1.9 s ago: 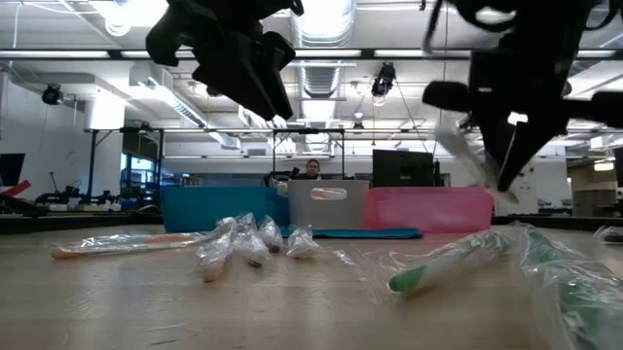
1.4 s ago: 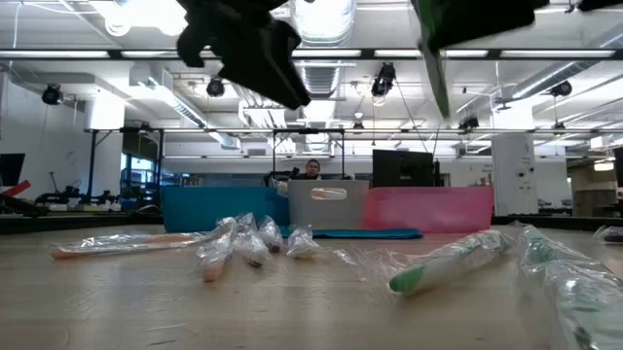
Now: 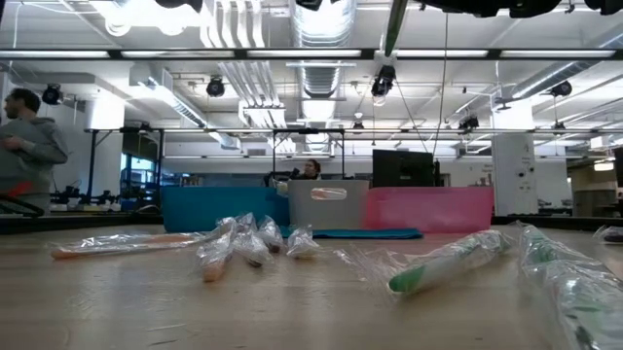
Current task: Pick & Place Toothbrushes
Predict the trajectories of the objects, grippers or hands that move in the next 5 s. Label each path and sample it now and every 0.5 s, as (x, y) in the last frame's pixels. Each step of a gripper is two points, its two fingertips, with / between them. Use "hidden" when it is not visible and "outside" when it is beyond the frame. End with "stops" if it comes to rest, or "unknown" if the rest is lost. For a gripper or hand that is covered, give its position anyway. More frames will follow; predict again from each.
wrapped green toothbrush: (397, 12) (397, 15) (397, 16) (384, 25) (338, 54) (292, 84) (270, 118) (254, 155) hidden hidden hidden
robot's left gripper: outside outside outside outside (335, 25)/(337, 24) (293, 81)/(294, 80) (263, 120)/(265, 119) (258, 160)/(260, 159) (250, 179)/(252, 178) (245, 208)/(248, 207) (240, 211)/(251, 207)
robot's right gripper: outside outside (398, 8)/(396, 8) (419, 24)/(413, 28) (442, 50)/(440, 56) (441, 56)/(439, 60) (441, 56)/(440, 59) (442, 61)/(441, 63) stops

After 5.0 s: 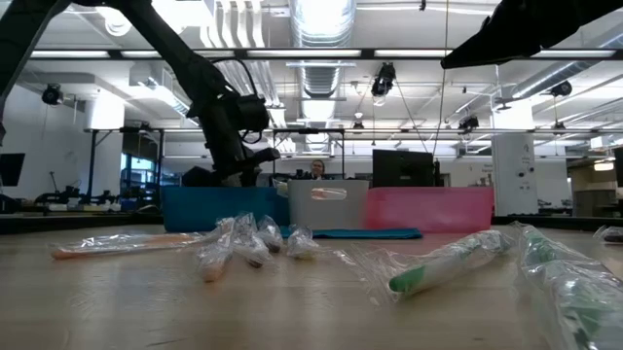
robot's left gripper: (240, 211)/(251, 207) (242, 198)/(258, 191) (239, 165)/(253, 156) (248, 115)/(259, 102) (251, 92)/(259, 76) (244, 86)/(251, 72) (245, 114)/(251, 100) (260, 135)/(264, 122) (264, 143)/(268, 129) stops
robot's right gripper: (443, 65)/(441, 67) (444, 65)/(442, 67) (443, 65)/(442, 67) (443, 65)/(442, 66) (443, 65)/(442, 66) (443, 64)/(441, 67) (443, 64)/(441, 67) (463, 97)/(461, 103) (542, 156)/(543, 164) (607, 193)/(612, 197) (621, 222)/outside

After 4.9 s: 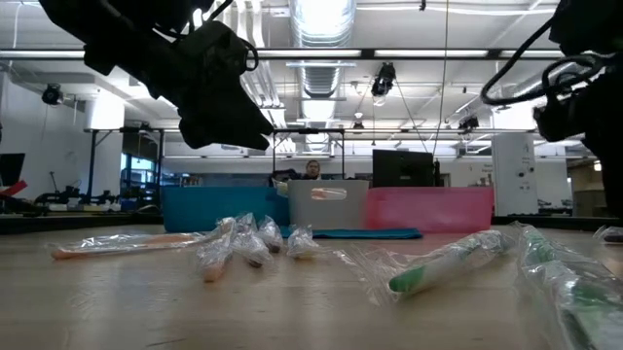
wrapped dark toothbrush: (615, 235) (615, 235) (617, 235) (588, 202) (548, 162) (477, 110) (445, 124) (414, 146) (405, 174) (403, 197) (407, 203)
robot's left gripper: (264, 144)/(268, 130) (264, 144)/(268, 130) (264, 144)/(268, 130) (264, 144)/(268, 130) (269, 136)/(273, 121) (273, 131)/(277, 115) (275, 128)/(278, 113) (284, 112)/(287, 95) (286, 114)/(292, 100) stops
robot's right gripper: (619, 215)/outside outside outside outside (489, 139)/(489, 139) (438, 85)/(437, 83) (422, 101)/(421, 100) (406, 135)/(405, 134) (400, 166)/(398, 165) (395, 201)/(393, 200) (401, 217)/(397, 217)

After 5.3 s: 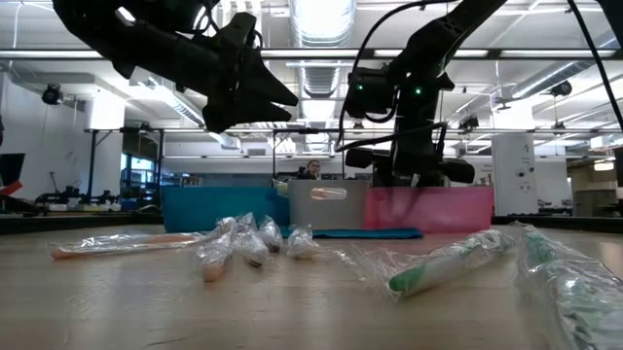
wrapped orange toothbrush: (303, 243) (303, 243) (303, 243) (303, 243) (303, 243) (303, 243) (303, 243) (303, 243) (307, 243) (321, 244) (343, 242)
robot's left gripper: (287, 116)/(294, 102) (287, 116)/(294, 102) (287, 116)/(294, 102) (283, 125)/(289, 112) (245, 157)/(250, 147) (217, 160)/(222, 150) (232, 137)/(239, 131) (230, 87)/(238, 80) (226, 93)/(234, 86) stops
robot's right gripper: (404, 217)/(392, 215) (403, 205)/(383, 201) (396, 168)/(383, 163) (388, 110)/(384, 106) (394, 78)/(392, 76) (397, 78)/(391, 75) (353, 116)/(345, 112) (317, 187)/(303, 178) (320, 237)/(295, 226) (366, 245)/(344, 241) (385, 248)/(381, 248)

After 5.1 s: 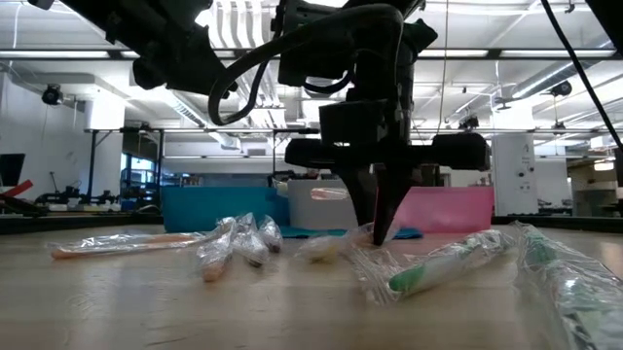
wrapped orange toothbrush: (346, 242) (346, 159) (323, 77) (311, 39) (319, 58) (317, 107) (318, 147) (320, 167) (317, 182) (308, 192) (305, 191)
robot's right gripper: (386, 248)/(382, 248) (381, 177)/(378, 177) (346, 94)/(345, 94) (319, 51)/(319, 52) (325, 67)/(326, 68) (322, 116)/(323, 117) (322, 153)/(323, 154) (327, 171)/(328, 172) (331, 191)/(332, 191) (333, 205)/(337, 206) (327, 189)/(338, 194)

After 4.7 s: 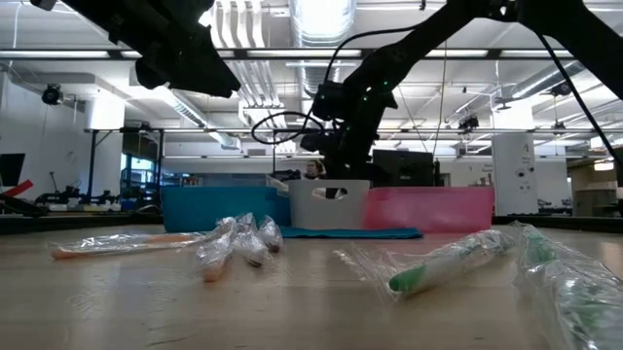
wrapped orange toothbrush: (306, 192) (304, 191) (304, 191) (304, 191) (304, 191) (304, 191) (304, 191) (305, 191) (304, 192) (303, 187) (304, 171)
robot's right gripper: (329, 202)/(337, 205) (324, 175)/(336, 181) (294, 150)/(298, 154) (276, 163)/(276, 163) (279, 172)/(279, 173) (284, 180)/(293, 183) (291, 187)/(299, 189) (298, 193)/(302, 194) (302, 195)/(303, 195) (300, 184)/(301, 184) (300, 166)/(300, 166)

